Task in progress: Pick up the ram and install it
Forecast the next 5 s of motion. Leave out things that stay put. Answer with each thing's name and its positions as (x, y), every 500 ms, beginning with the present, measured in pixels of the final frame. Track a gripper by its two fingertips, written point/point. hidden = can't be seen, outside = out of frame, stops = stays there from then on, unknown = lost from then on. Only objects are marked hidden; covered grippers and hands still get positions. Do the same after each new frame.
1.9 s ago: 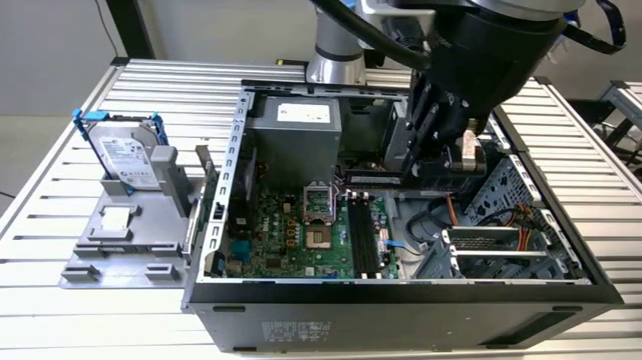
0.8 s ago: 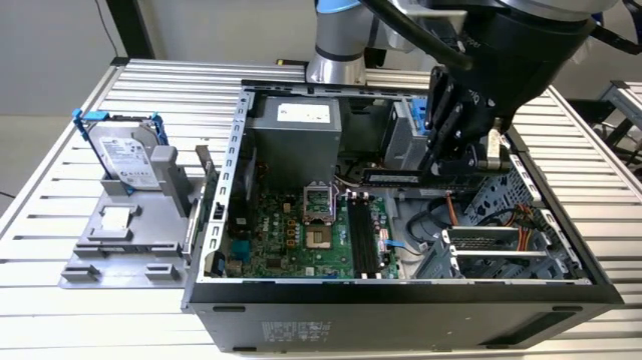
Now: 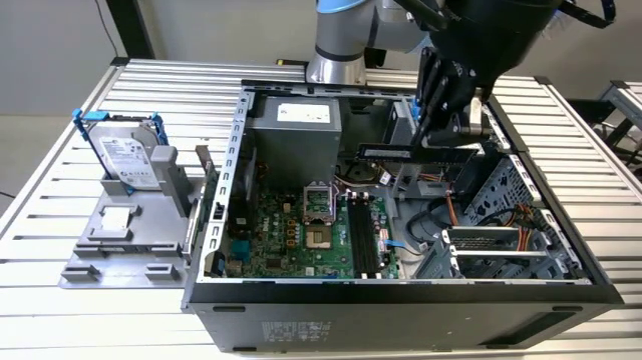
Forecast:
blue RAM stick: (417, 154) (414, 145) (410, 135) stops
gripper: (418, 151)/(418, 151) (413, 138)/(413, 138) (411, 132)/(411, 132) stops

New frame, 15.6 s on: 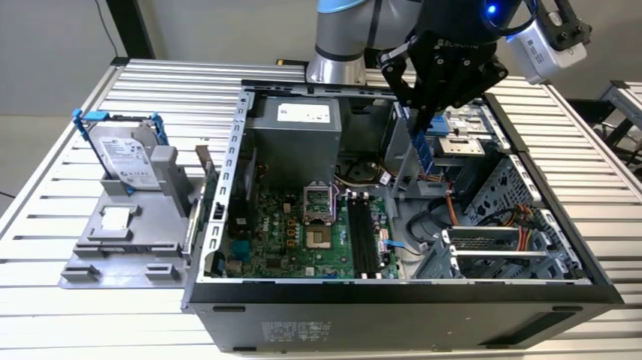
blue RAM stick: (416, 133) (415, 135) (415, 138) (414, 140) (413, 141) (413, 141) (413, 142) (412, 144) (410, 148) (409, 153) (407, 158)
gripper: (416, 129)/(416, 129) (416, 130)/(416, 130) (414, 133)/(414, 133) (413, 137)/(413, 137) (412, 138)/(412, 138) (412, 139)/(412, 139) (412, 139)/(412, 139) (412, 139)/(412, 139) (410, 144)/(410, 144) (408, 149)/(408, 149) (406, 154)/(406, 154)

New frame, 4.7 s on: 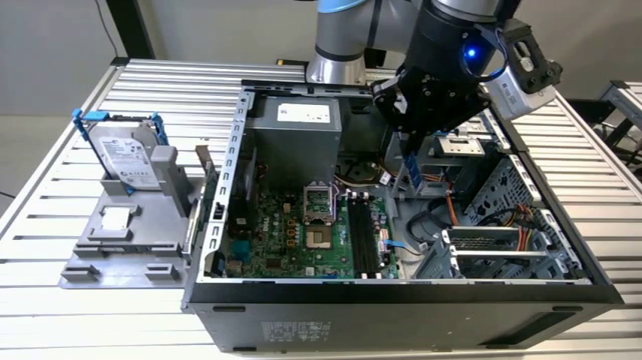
blue RAM stick: (408, 155) (406, 161) (403, 167) (401, 171) (399, 175) (397, 179) (395, 185) (393, 191) (391, 196) (389, 200) (386, 207)
gripper: (407, 151)/(407, 151) (405, 156)/(405, 156) (403, 161)/(403, 161) (402, 166)/(402, 166) (400, 170)/(400, 170) (398, 175)/(398, 175) (396, 181)/(396, 181) (393, 189)/(393, 189) (390, 194)/(390, 194) (388, 199)/(388, 199) (385, 204)/(385, 204)

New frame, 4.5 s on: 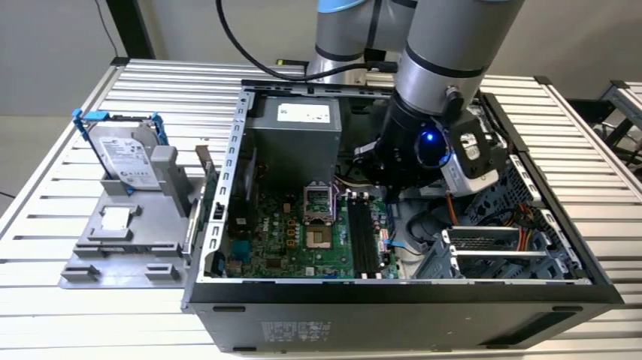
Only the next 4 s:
blue RAM stick: (389, 200) (386, 207) (383, 214) (379, 224) (379, 226) (378, 228) stops
gripper: (388, 199)/(388, 199) (385, 204)/(385, 204) (383, 208)/(383, 208) (380, 220)/(380, 220) (379, 224)/(379, 224) stops

